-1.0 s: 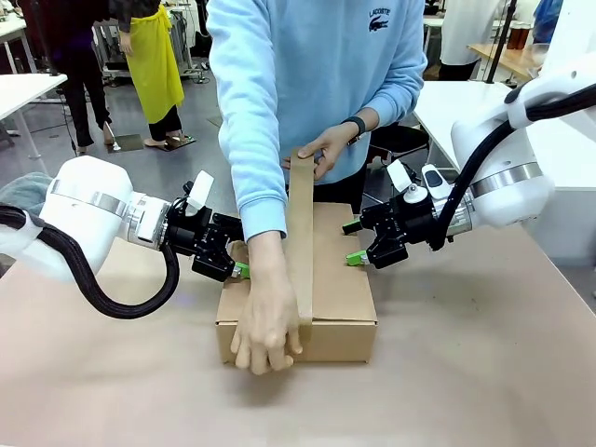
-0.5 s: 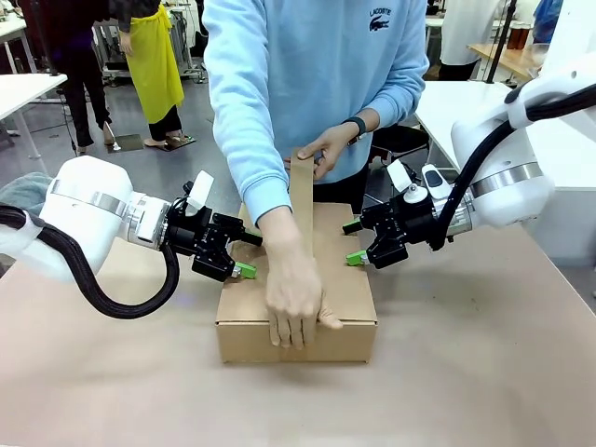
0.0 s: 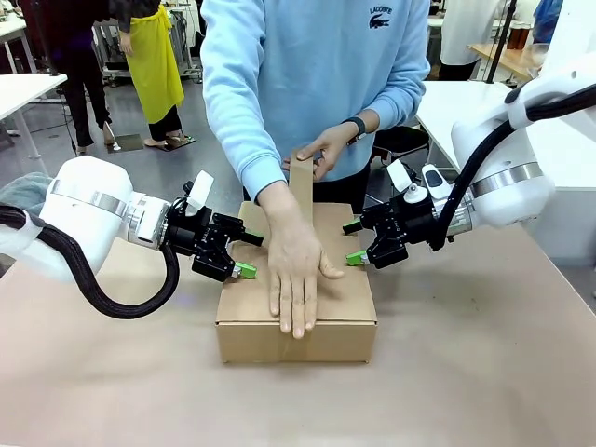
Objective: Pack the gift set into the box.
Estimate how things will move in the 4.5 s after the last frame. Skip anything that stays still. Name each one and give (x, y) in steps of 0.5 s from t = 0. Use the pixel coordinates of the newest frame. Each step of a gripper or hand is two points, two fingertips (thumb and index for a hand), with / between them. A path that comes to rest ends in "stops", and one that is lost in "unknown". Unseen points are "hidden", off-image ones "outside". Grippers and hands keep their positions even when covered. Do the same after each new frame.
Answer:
brown packing tape strip: (299, 259) (299, 262) (298, 265) (298, 269) (298, 277) stops
brown tape roll: (302, 170) (301, 173) (301, 176) (302, 182) (305, 196) (326, 188) hidden hidden hidden hidden
hand on the left: (343, 275)/(309, 330) (342, 250)/(309, 300) (342, 226)/(308, 271) (341, 203)/(308, 245) (327, 183)/(309, 217) (316, 203)/(305, 214) (296, 203)/(287, 215) (277, 203)/(269, 215) (257, 203)/(251, 216) (249, 202)/(241, 219)
hand on the right: (297, 157)/(283, 165) (297, 159)/(284, 168) (298, 161)/(285, 172) (302, 166)/(287, 178) (311, 182)/(304, 198) (318, 183)/(331, 198) (325, 190)/(338, 203) (333, 197)/(346, 208) (341, 203)/(354, 213) (354, 209)/(362, 217)
robot's left gripper: (256, 274)/(262, 242) (256, 274)/(262, 242) (256, 275)/(262, 243) (256, 275)/(262, 243) (256, 275)/(262, 243) (256, 275)/(263, 243) (256, 275)/(263, 243) (255, 274)/(263, 241) (143, 191)/(153, 151) (107, 194)/(118, 157)
robot's right gripper: (344, 233)/(348, 260) (344, 233)/(348, 260) (344, 233)/(348, 260) (344, 233)/(348, 260) (344, 233)/(348, 260) (344, 233)/(348, 260) (344, 233)/(348, 260) (344, 232)/(348, 259) (428, 166)/(450, 195) (470, 165)/(494, 194)

